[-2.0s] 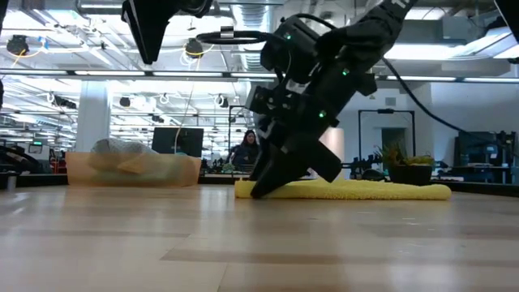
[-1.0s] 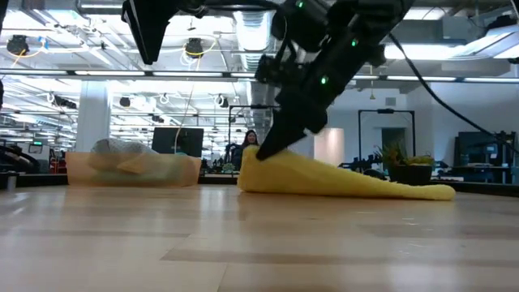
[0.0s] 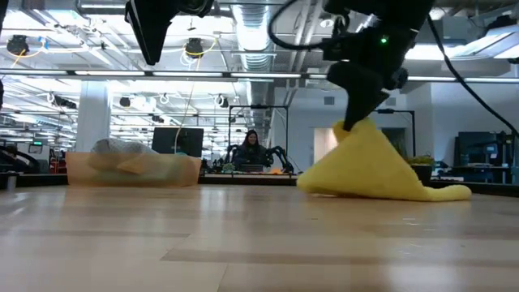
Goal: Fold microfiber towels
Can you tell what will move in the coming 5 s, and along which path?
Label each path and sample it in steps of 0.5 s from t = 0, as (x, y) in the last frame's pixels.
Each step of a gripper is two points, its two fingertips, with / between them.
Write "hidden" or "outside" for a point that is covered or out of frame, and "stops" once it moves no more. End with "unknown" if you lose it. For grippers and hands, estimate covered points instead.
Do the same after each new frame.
yellow microfiber towel: (371, 169) (412, 168) (438, 168) (464, 169) (473, 177) (472, 179) (468, 183) (465, 187) (464, 187) (459, 186) (404, 170)
robot's right gripper: (346, 128)/(346, 128) (400, 129)/(400, 128) (428, 124)/(428, 124) (467, 134)/(467, 134) (502, 148)/(503, 147) (505, 161)/(505, 151) (488, 162)/(490, 148) (467, 184)/(475, 174) (473, 203)/(483, 195) (470, 202)/(470, 202) (385, 180)/(386, 180)

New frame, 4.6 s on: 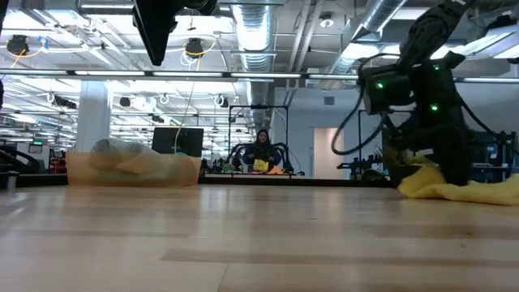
yellow microfiber towel: (458, 186) (391, 165) (337, 149) (335, 149) (334, 149) (332, 149) (328, 143) (326, 141) (306, 137) (281, 134) (231, 100)
robot's left gripper: (155, 65)/(156, 60) (154, 64)/(155, 60) (202, 71)/(211, 65) (271, 109)/(281, 102) (276, 126)/(285, 118) (295, 140)/(303, 132) (306, 122)/(313, 114) (311, 112)/(317, 105) (314, 109)/(314, 109) (288, 107)/(288, 107) (234, 61)/(234, 61)
robot's right gripper: (462, 200)/(462, 200) (368, 167)/(368, 167) (336, 136)/(337, 136) (335, 136)/(335, 137) (334, 136)/(334, 136) (333, 135)/(333, 136) (326, 127)/(326, 127) (326, 127)/(326, 127) (324, 127)/(326, 128) (333, 124)/(339, 131) (347, 94)/(353, 104)

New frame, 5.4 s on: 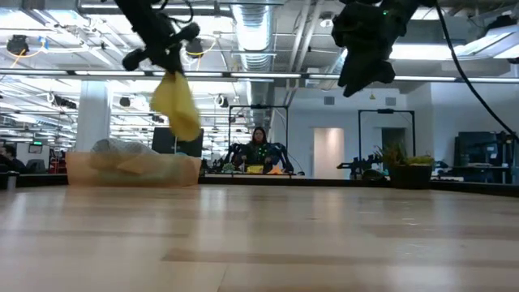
yellow microfiber towel: (176, 105) (168, 129) (158, 140) (151, 140) (148, 140) (144, 141) stops
robot's left gripper: (186, 78)/(186, 78) (173, 113)/(173, 113) (170, 120)/(170, 120) (145, 118)/(145, 118) (130, 119)/(140, 120) (114, 105)/(126, 105) (143, 46)/(143, 46) (155, 35)/(155, 35) (134, 52)/(134, 52) (134, 82)/(134, 82) (139, 95)/(139, 95)
robot's right gripper: (341, 86)/(346, 96) (338, 85)/(343, 95) (338, 86)/(343, 95) (332, 83)/(337, 93) (332, 83)/(337, 93) (337, 75)/(343, 85) (357, 35)/(357, 36) (393, 6)/(392, 7) outside/(421, 0) (413, 28)/(412, 29) (404, 67)/(403, 68)

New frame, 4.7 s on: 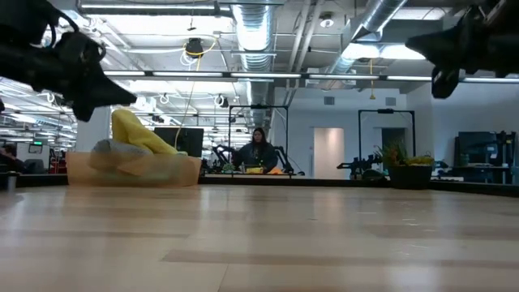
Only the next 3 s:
robot's right gripper: (407, 42)/(406, 43) (401, 78)/(400, 80) (400, 83)/(399, 86) stops

